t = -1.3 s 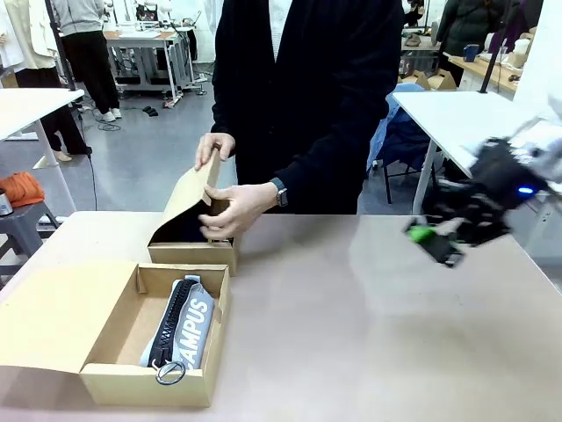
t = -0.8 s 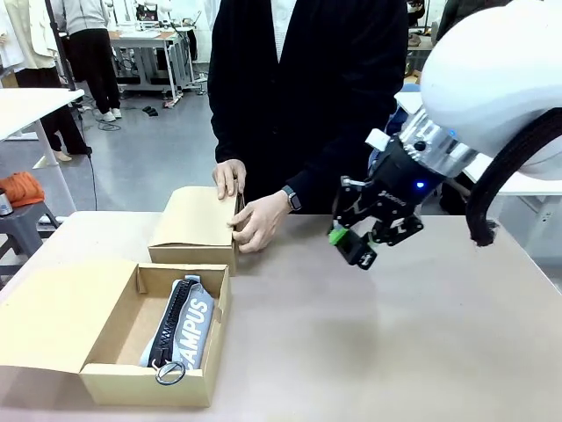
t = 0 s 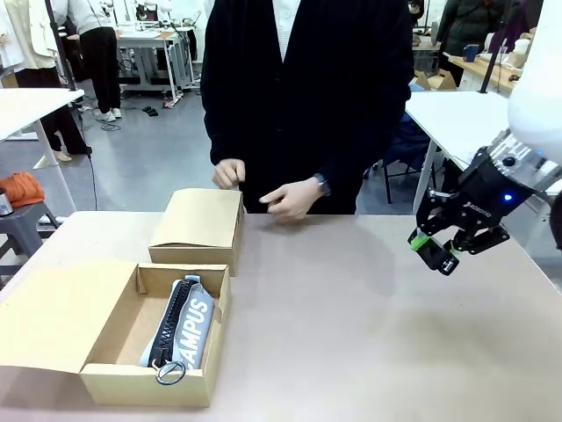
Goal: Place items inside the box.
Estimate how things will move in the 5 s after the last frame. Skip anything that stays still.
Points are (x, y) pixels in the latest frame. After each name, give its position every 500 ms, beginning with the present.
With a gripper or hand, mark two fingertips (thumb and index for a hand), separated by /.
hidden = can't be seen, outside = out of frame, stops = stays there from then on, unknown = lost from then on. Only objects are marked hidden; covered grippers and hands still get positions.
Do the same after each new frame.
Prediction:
black stapler: (434, 251) (368, 262) (269, 281) (247, 290) (228, 298) (210, 306) (192, 314) (174, 322) (156, 329) (141, 336) (141, 336)
black gripper with green fingertips: (413, 247)/(446, 257) (347, 254)/(380, 262) (248, 271)/(282, 276) (225, 280)/(262, 284) (205, 283)/(246, 288) (184, 285)/(231, 291) (164, 288)/(216, 295) (143, 291)/(201, 298) (123, 294)/(185, 301) (114, 290)/(180, 297) (162, 260)/(223, 271)
human hand on the right: (260, 200)/(268, 211) (328, 204)/(329, 212) (356, 218)/(361, 228) outside outside outside outside outside outside outside outside

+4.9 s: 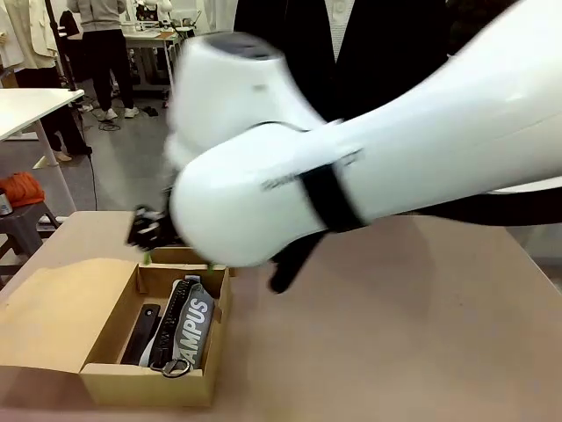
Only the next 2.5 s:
black gripper with green fingertips: (147, 264)/(209, 269) (226, 246)/(280, 278) (227, 265)/(284, 293) (354, 225)/(386, 273) (458, 202)/(458, 258) (495, 200)/(482, 255)

